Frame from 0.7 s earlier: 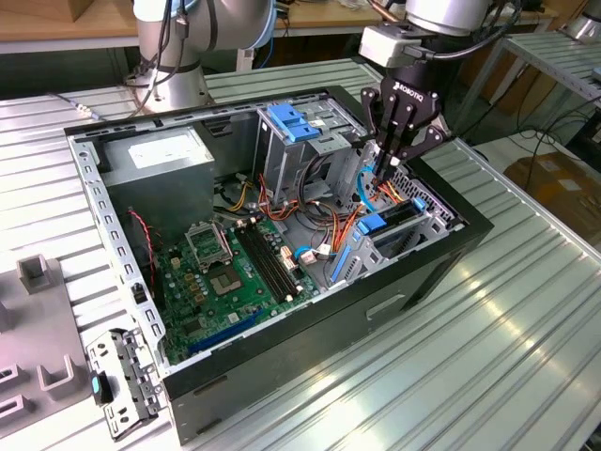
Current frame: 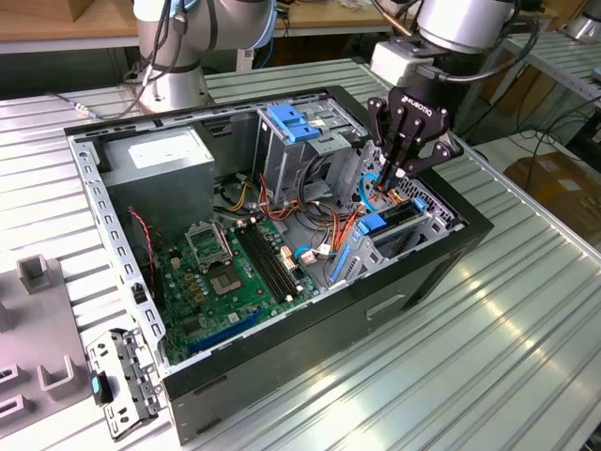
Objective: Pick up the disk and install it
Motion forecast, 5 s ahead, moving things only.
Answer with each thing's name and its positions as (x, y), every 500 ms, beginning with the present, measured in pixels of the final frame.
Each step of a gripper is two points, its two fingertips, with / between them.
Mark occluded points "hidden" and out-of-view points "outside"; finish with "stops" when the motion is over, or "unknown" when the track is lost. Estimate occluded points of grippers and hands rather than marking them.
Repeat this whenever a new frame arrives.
black connector with blue cable: (380, 182) (381, 185) (382, 188) (387, 193) (389, 196) (391, 198) stops
gripper: (387, 183)/(391, 186) (388, 188)/(391, 191) (387, 188)/(390, 191) (392, 195)/(396, 198) (393, 198)/(397, 202) (393, 199)/(397, 203) (394, 199)/(397, 203) (395, 201)/(398, 204) stops

